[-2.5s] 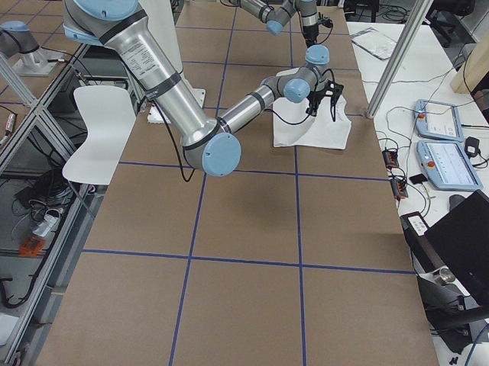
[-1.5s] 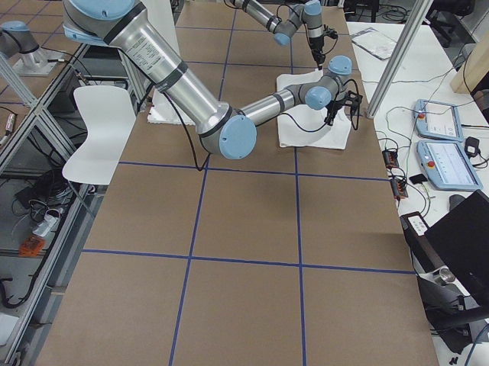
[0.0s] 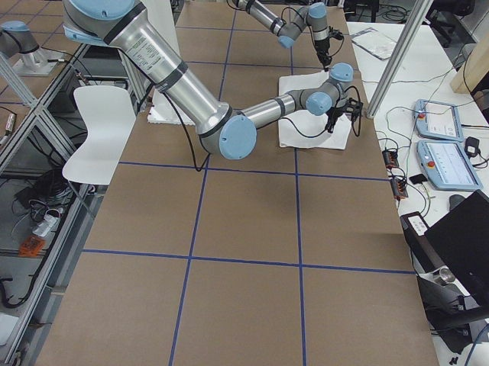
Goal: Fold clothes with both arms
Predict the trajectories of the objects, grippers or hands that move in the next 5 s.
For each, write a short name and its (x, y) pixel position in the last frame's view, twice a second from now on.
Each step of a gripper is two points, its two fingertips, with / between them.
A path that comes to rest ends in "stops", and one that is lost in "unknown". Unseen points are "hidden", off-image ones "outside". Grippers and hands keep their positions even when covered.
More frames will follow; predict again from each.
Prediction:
white shirt: (313, 113) (313, 113) (313, 114) (313, 114) (313, 114) (313, 114) (313, 114) (313, 114) (310, 117) (307, 121) (301, 124)
robot's left gripper: (325, 71)/(326, 72) (326, 73)/(326, 73) (325, 71)/(328, 73) (323, 67)/(330, 72) (323, 66)/(330, 71) (323, 66)/(330, 71) (323, 66)/(330, 71) stops
robot's right gripper: (330, 131)/(330, 132) (330, 130)/(330, 130) (332, 126)/(329, 133) (326, 121)/(320, 136) (295, 131)/(289, 146) (279, 138)/(274, 151) (282, 139)/(277, 149) (283, 139)/(279, 149) (282, 140)/(280, 146) (281, 138)/(281, 139) (262, 133)/(262, 134)

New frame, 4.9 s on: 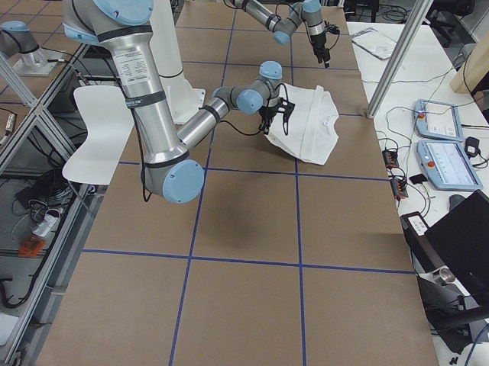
white shirt: (305, 124) (277, 131) (249, 139) (228, 145) stops
robot's left gripper: (320, 64)/(326, 68) (319, 62)/(325, 65) (316, 61)/(322, 64) (309, 67)/(315, 70) (286, 81)/(291, 85) (256, 96)/(262, 100) (248, 101)/(253, 105) (247, 101)/(253, 105) (246, 101)/(252, 106) (246, 102)/(251, 106) (247, 105)/(248, 105)
robot's right gripper: (266, 133)/(266, 134) (219, 133)/(219, 133) (175, 130)/(175, 131) (175, 122)/(171, 128) (204, 102)/(196, 115) (226, 95)/(217, 110) (231, 94)/(222, 109) (232, 94)/(224, 109) stops

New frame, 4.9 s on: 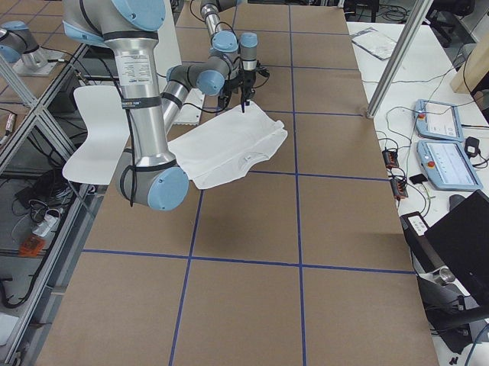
white shirt: (228, 145) (236, 138) (255, 129) (276, 119) (283, 117) stops
robot's left gripper: (247, 105)/(247, 106) (257, 98)/(257, 98) (280, 89)/(280, 89) (307, 86)/(307, 86) (323, 90)/(323, 90) (328, 85)/(331, 87) (322, 72)/(327, 77) (301, 60)/(304, 64) (287, 53)/(289, 55) (285, 54)/(287, 56) (283, 56)/(285, 59)
robot's right gripper: (235, 94)/(226, 109) (238, 95)/(228, 110) (241, 97)/(231, 112) (243, 97)/(234, 113) (246, 98)/(237, 114) (251, 96)/(242, 112) (256, 94)/(251, 110) (255, 102)/(255, 116) (250, 109)/(253, 121) (242, 112)/(246, 122) (238, 117)/(242, 125)

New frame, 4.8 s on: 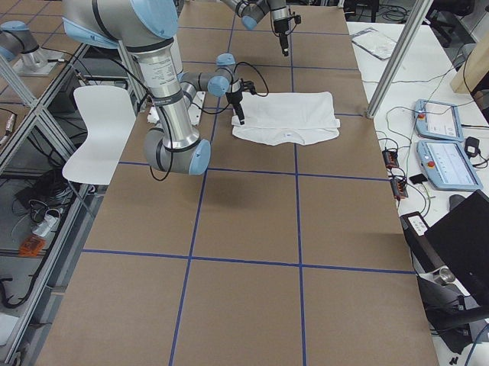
robot's left gripper: (284, 55)/(286, 57) (282, 58)/(283, 61) (279, 61)/(281, 64) (278, 64)/(279, 67) (276, 67)/(278, 70) (276, 68)/(278, 70) (276, 69)/(278, 72) stops
robot's right gripper: (238, 115)/(242, 124) (238, 118)/(242, 127) (240, 122)/(245, 130) (241, 129)/(245, 137) (241, 133)/(246, 142) (252, 116)/(258, 126) (266, 114)/(271, 124) (269, 118)/(274, 128) (269, 124)/(275, 133) (271, 127)/(277, 136) (274, 139)/(281, 149)

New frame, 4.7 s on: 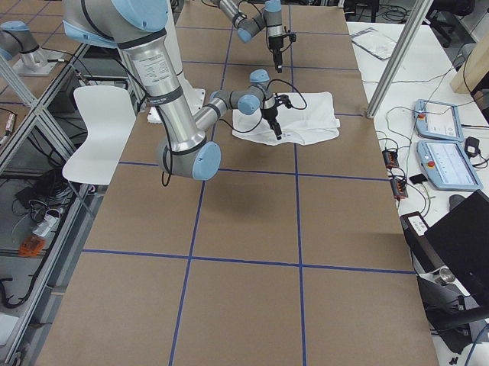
robot's left gripper: (277, 71)/(279, 74) (278, 71)/(280, 74) (278, 71)/(280, 74) (273, 75)/(276, 77) (252, 83)/(257, 85) (237, 92)/(243, 96) (236, 92)/(242, 97) stops
robot's right gripper: (273, 130)/(279, 139) (273, 140)/(280, 151) (272, 131)/(279, 142) (261, 119)/(264, 133) (255, 111)/(253, 126) stops

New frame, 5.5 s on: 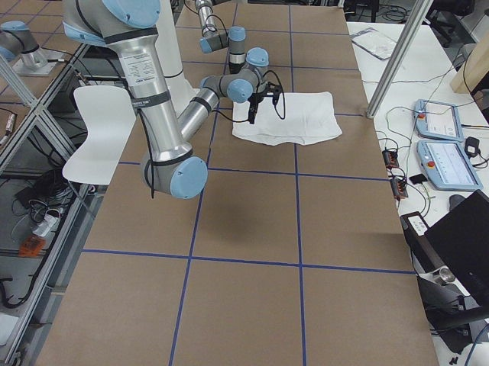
robot's left gripper: (236, 97)/(239, 99) (237, 97)/(238, 98) (237, 96)/(237, 96) (237, 96)/(237, 96) (237, 96)/(237, 96) (237, 96)/(237, 96) (237, 97)/(237, 97) (237, 97)/(237, 97) (237, 97)/(237, 97) (237, 96)/(237, 96) (229, 88)/(229, 88)
robot's right gripper: (256, 108)/(252, 123) (256, 109)/(252, 124) (250, 113)/(242, 125) (241, 118)/(230, 128) (244, 121)/(232, 130) (242, 125)/(230, 133) (242, 127)/(230, 136) (242, 127)/(233, 133) (239, 128)/(237, 130) (239, 123)/(239, 124) (232, 116)/(231, 116)

